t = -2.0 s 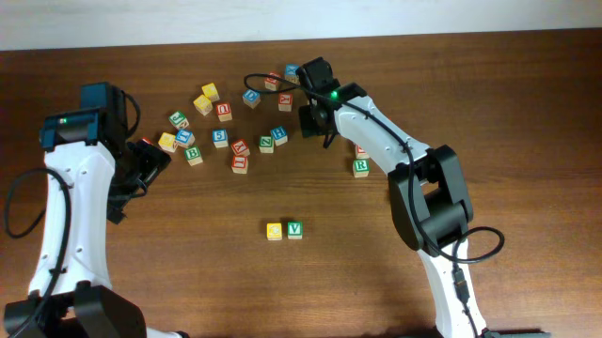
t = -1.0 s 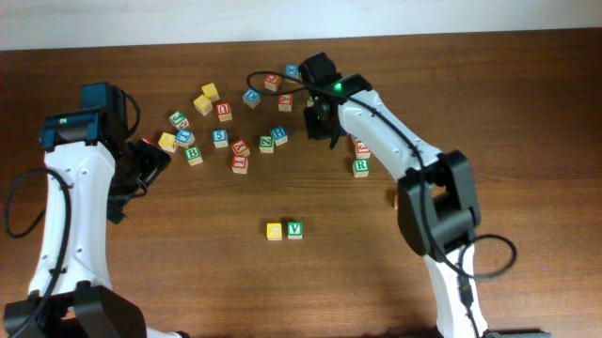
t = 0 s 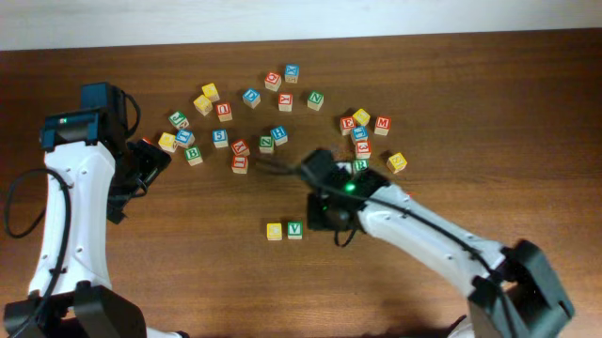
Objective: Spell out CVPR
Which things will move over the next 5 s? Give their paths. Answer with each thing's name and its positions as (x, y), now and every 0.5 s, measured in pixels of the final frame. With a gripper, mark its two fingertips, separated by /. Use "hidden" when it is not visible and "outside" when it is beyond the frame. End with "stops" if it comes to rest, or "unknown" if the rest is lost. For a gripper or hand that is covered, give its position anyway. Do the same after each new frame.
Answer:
robot's right gripper: (322, 218)/(329, 218) (314, 227)/(323, 227) (310, 230)/(321, 230) (309, 229)/(319, 228) (305, 230)/(321, 229) (308, 214)/(324, 213) (350, 162)/(380, 162) (347, 169)/(372, 168) (356, 172)/(366, 172) (366, 158)/(373, 158) (367, 207)/(375, 205)

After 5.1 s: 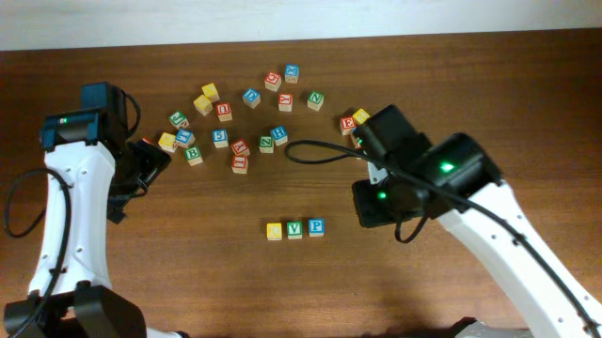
robot's right gripper: (363, 213)/(371, 211) (344, 229)/(351, 229) (337, 231)/(346, 231) (330, 229)/(342, 229) (329, 228)/(340, 228) (328, 226)/(341, 227) (362, 192)/(378, 192) (367, 209)/(367, 209) (351, 233)/(352, 233) (344, 233)/(344, 233) (368, 212)/(368, 212)

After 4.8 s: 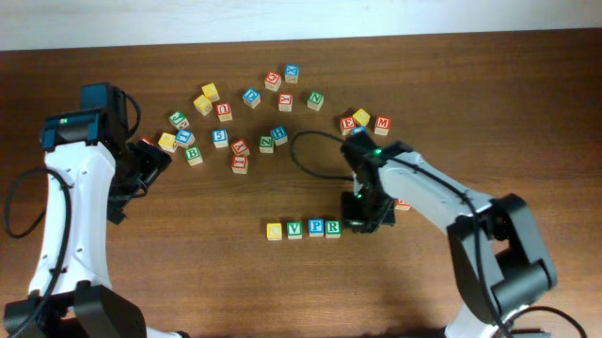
robot's left gripper: (126, 214)/(158, 175) (126, 214)/(158, 175) (215, 218)/(215, 218) (253, 239)/(253, 239) (263, 238)/(263, 238) (266, 236)/(266, 236) (273, 237)/(273, 237) (274, 235)/(274, 235) (241, 228)/(241, 228) (209, 224)/(209, 224) (196, 227)/(196, 227)
robot's right gripper: (353, 231)/(353, 232) (364, 202)/(374, 203) (369, 219)/(372, 219) (365, 227)/(366, 227) (349, 232)/(349, 232) (345, 229)/(345, 229) (336, 232)/(336, 232) (335, 233)/(336, 233) (358, 227)/(358, 227) (314, 202)/(314, 202) (308, 214)/(309, 214)

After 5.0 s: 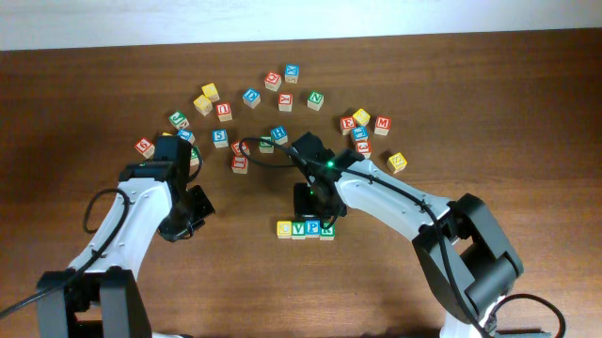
robot's left gripper: (196, 227)/(196, 227) (196, 227)/(196, 227) (196, 226)/(196, 226) (239, 219)/(239, 219) (268, 234)/(268, 234) (270, 236)/(270, 236) (269, 237)/(269, 237) (259, 218)/(259, 218) (280, 209)/(280, 209) (279, 214)/(279, 214) (276, 219)/(276, 219)
robot's right gripper: (308, 214)/(309, 214) (308, 219)/(309, 219) (309, 220)/(309, 220) (356, 216)/(357, 216) (343, 233)/(343, 233) (331, 233)/(332, 233) (332, 235)/(332, 235) (353, 225)/(354, 225) (366, 192)/(367, 192) (384, 202)/(384, 202) (386, 203)/(386, 203)

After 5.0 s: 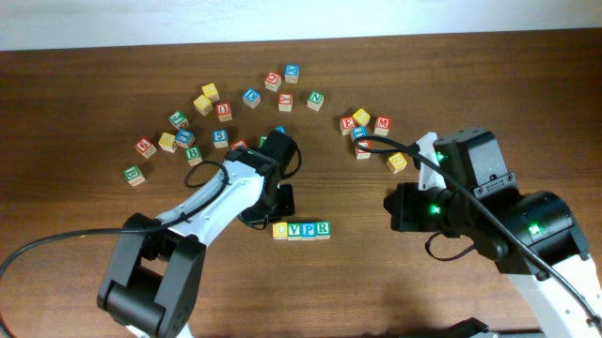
robot's left gripper: (276, 219)/(276, 219) (277, 220)/(277, 220) (278, 219)/(278, 219) (256, 231)/(256, 231) (264, 229)/(264, 229) (269, 227)/(269, 227) (267, 227)/(267, 227) (266, 229)/(266, 229) (266, 230)/(266, 230) (264, 233)/(264, 233) (270, 237)/(270, 237)
robot's right gripper: (386, 203)/(386, 203) (386, 204)/(386, 204) (387, 204)/(387, 204) (368, 207)/(369, 207) (362, 209)/(363, 209) (361, 208)/(362, 208) (362, 214)/(362, 214) (338, 232)/(339, 232) (327, 213)/(327, 213) (333, 225)/(334, 225) (332, 230)/(332, 230)

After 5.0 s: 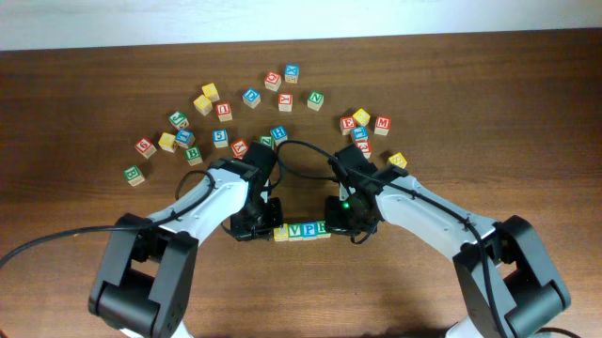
robot's left gripper: (270, 237)/(270, 237) (272, 234)/(272, 234) (272, 235)/(272, 235) (254, 235)/(254, 235) stops
robot's right gripper: (332, 230)/(332, 230) (335, 229)/(336, 229) (339, 230)/(339, 230) (333, 207)/(333, 207) (330, 218)/(331, 218) (329, 216)/(330, 216) (332, 217)/(333, 217) (338, 219)/(338, 219) (356, 229)/(357, 230) (339, 223)/(340, 223) (340, 230)/(341, 230)

